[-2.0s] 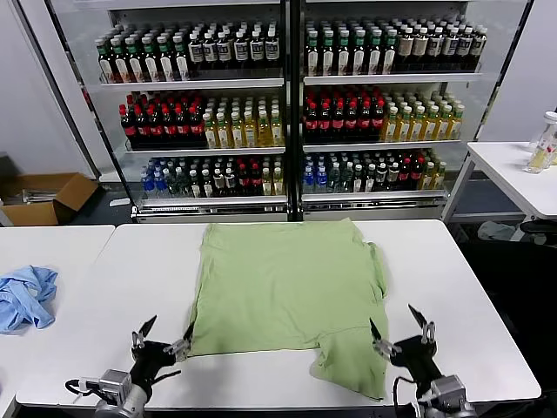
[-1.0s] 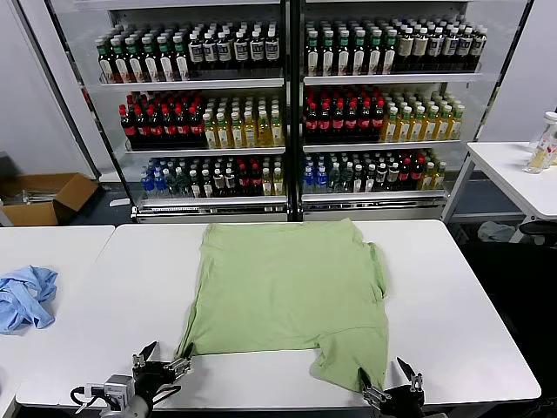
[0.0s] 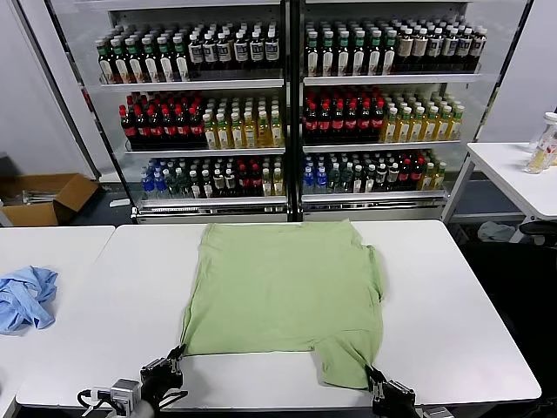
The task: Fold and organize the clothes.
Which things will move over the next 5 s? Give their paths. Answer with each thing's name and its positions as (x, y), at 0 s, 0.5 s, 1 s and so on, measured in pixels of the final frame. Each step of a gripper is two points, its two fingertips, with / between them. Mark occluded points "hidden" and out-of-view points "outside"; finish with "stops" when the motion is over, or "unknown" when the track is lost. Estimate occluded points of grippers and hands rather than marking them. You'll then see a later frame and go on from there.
green polo shirt: (287, 294) (285, 307) (285, 319) (286, 297) (286, 287) stops
robot's left gripper: (181, 349)/(183, 349) (174, 363)/(176, 363) (167, 380)/(169, 380) (177, 332)/(179, 332) (183, 303)/(185, 303) (187, 288)/(189, 288) (173, 291)/(185, 291) (161, 298)/(191, 298) (163, 313)/(192, 312) (172, 312)/(183, 312) (178, 316)/(180, 316)
robot's right gripper: (373, 371)/(371, 372) (390, 376)/(387, 377) (391, 370)/(388, 370) (390, 321)/(387, 321) (377, 295)/(374, 296) (364, 291)/(362, 292) (382, 294)/(367, 296) (398, 310)/(365, 314) (390, 322)/(363, 325) (377, 322)/(369, 322) (379, 327)/(376, 327)

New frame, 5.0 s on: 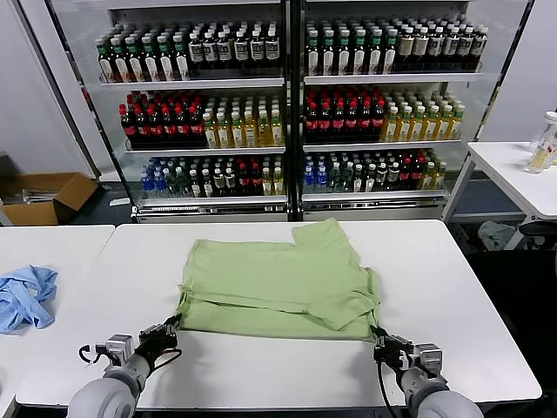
green polo shirt: (283, 286) (281, 303) (280, 322) stops
robot's left gripper: (178, 316)/(180, 316) (167, 338)/(169, 338) (158, 360)/(162, 360) (142, 334)/(168, 336) (151, 297)/(185, 300) (161, 274)/(191, 277) (163, 269)/(191, 272) (166, 269)/(192, 272) (173, 271)/(189, 273) (184, 273)/(186, 273) (178, 265)/(180, 265)
robot's right gripper: (379, 327)/(376, 327) (388, 336)/(385, 336) (394, 353)/(389, 354) (405, 315)/(378, 320) (385, 259)/(353, 262) (361, 233)/(333, 235) (349, 237)/(323, 238) (342, 238)/(316, 240) (333, 240)/(319, 240) (326, 241)/(325, 241) (338, 230)/(336, 230)

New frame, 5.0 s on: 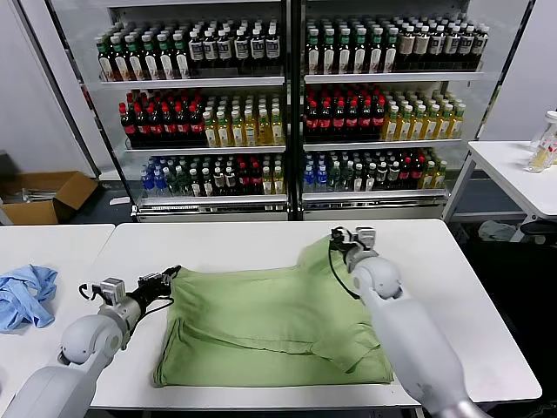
green polo shirt: (279, 322) (279, 330) (278, 338) (277, 342) (277, 343) (277, 343) (277, 343) (277, 343) (261, 340) (192, 334) (199, 334)
robot's left gripper: (178, 265)/(180, 265) (175, 280)/(176, 280) (173, 296)/(175, 296) (174, 307)/(175, 308) (172, 312)/(174, 313) (156, 307)/(176, 309) (153, 328)/(186, 323) (164, 331)/(186, 326) (176, 328)/(180, 327) (111, 309)/(113, 309) (107, 301)/(109, 301)
robot's right gripper: (338, 230)/(336, 230) (356, 250)/(354, 250) (369, 277)/(366, 277) (373, 301)/(370, 301) (376, 318)/(372, 318) (399, 315)/(373, 318) (405, 316)/(367, 321) (402, 317)/(365, 321) (401, 315)/(364, 320) (402, 307)/(364, 313) (406, 308)/(368, 313)

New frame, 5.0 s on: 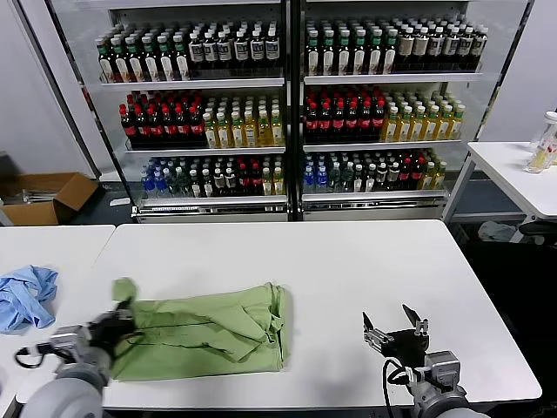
green polo shirt: (199, 334) (224, 329) (231, 327) (231, 331) (231, 331) (231, 331) (230, 332) (171, 329) (132, 322) (168, 318) (220, 316)
robot's left gripper: (107, 301)/(109, 301) (205, 299)/(207, 299) (246, 292)/(247, 291) (252, 281)/(269, 278) (174, 313)/(207, 309) (166, 330)/(194, 325) (183, 332)/(191, 330) (154, 318)/(156, 317) (77, 285)/(79, 284) (218, 306)/(220, 305) (261, 290)/(263, 290)
robot's right gripper: (406, 308)/(368, 313) (407, 312)/(368, 317) (408, 314)/(369, 319) (408, 311)/(369, 317) (406, 310)/(368, 316) (408, 310)/(369, 316) (409, 311)/(370, 316) (411, 308)/(373, 314) (415, 306)/(377, 311) (421, 308)/(382, 312) (422, 309)/(382, 314)

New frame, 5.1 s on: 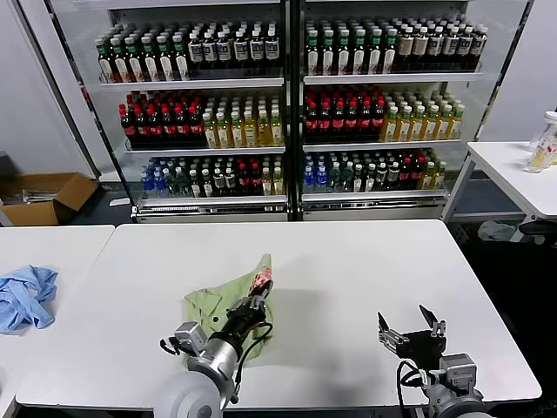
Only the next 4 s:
green polo shirt: (231, 315) (243, 322) (248, 325) (248, 325) (248, 325) (279, 321) (292, 329) stops
robot's left gripper: (262, 286)/(264, 285) (276, 285)/(294, 285) (189, 274)/(224, 275) (162, 278)/(199, 278) (153, 278)/(191, 278) (150, 270)/(189, 272) (160, 255)/(200, 262) (161, 243)/(203, 257) (156, 239)/(198, 252)
robot's right gripper: (423, 309)/(383, 314) (417, 304)/(378, 309) (349, 298)/(316, 303) (316, 307)/(292, 311) (301, 310)/(295, 311) (328, 298)/(326, 299) (360, 315)/(351, 316) (408, 271)/(376, 276) (427, 241)/(388, 249)

